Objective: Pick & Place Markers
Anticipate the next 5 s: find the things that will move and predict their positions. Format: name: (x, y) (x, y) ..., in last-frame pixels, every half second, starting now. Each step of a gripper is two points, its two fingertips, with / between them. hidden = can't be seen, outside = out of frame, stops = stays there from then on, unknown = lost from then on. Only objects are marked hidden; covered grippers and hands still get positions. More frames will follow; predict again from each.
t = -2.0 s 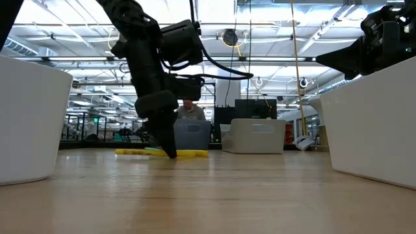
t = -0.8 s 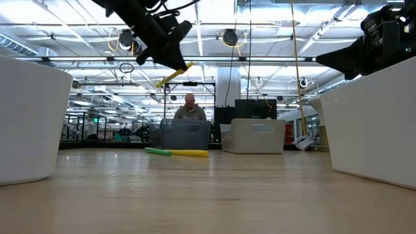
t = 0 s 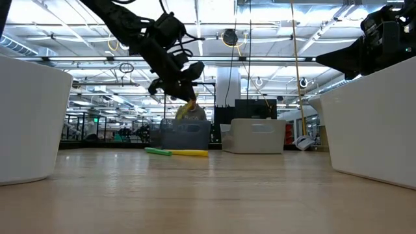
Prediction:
yellow marker: (186, 109) (180, 148) stops
yellow marker: (185, 153) (185, 153) (187, 153) (189, 152) (191, 152) (192, 152) (193, 153) (193, 153) (193, 153) (185, 153) (187, 129)
robot's left gripper: (189, 100)/(194, 99) (191, 102)/(199, 99) (214, 87)/(217, 84) (204, 121)/(204, 121) (197, 154)/(196, 157) (193, 157)/(193, 156) (197, 119)/(198, 121) (197, 145)/(198, 147) (193, 149)/(193, 152) (183, 156)/(182, 158) (177, 160)/(177, 160)

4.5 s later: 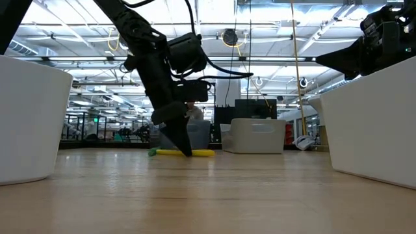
yellow marker: (185, 153) (187, 129) (188, 105) (187, 90) (173, 111) (160, 131) (150, 147) (152, 147) (155, 148) (156, 146) (157, 136)
green marker: (155, 151) (154, 151) (154, 151) (153, 151) (149, 151) (145, 151) stops
robot's left gripper: (183, 156)/(182, 158) (177, 160)/(177, 160) (185, 145)/(185, 145) (193, 78)/(194, 77) (182, 72)/(182, 72) (140, 95)/(143, 96) (138, 115)/(135, 117) (136, 134)/(132, 137) (131, 150)/(126, 153) (129, 152)/(128, 152) (127, 142)/(127, 142)

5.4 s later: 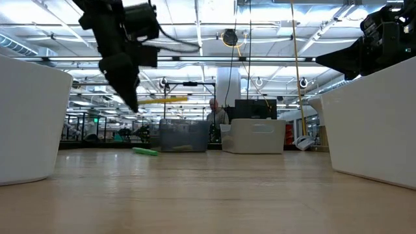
yellow marker: (162, 100) (183, 83) (179, 107) (180, 140) (180, 148) stops
green marker: (145, 151) (145, 151) (145, 151) (145, 151) (145, 151) (145, 151) (136, 151) (131, 151) (130, 151) (130, 151) (126, 151)
robot's left gripper: (137, 112)/(137, 112) (165, 94)/(166, 94) (166, 110)/(167, 110) (162, 117)/(168, 116) (149, 100)/(152, 98) (160, 134)/(162, 134) (132, 151)/(135, 152) (95, 146)/(95, 148) (120, 125)/(115, 129) (134, 140)/(129, 143) (130, 156)/(123, 159)

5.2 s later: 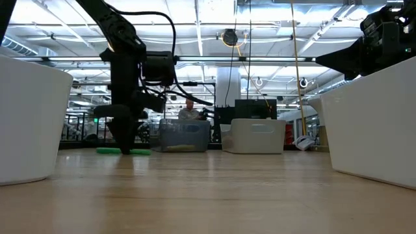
green marker: (124, 151) (121, 151) (167, 85) (181, 85) (177, 117) (174, 140) (174, 144) stops
robot's left gripper: (126, 158)/(123, 160) (128, 151)/(128, 151) (181, 73)/(181, 73) (178, 82)/(179, 82) (180, 103)/(184, 101) (177, 86)/(181, 81) (131, 39)/(130, 32) (108, 46)/(104, 40) (108, 58)/(104, 53) (108, 63)/(104, 59) (108, 63)/(105, 58)

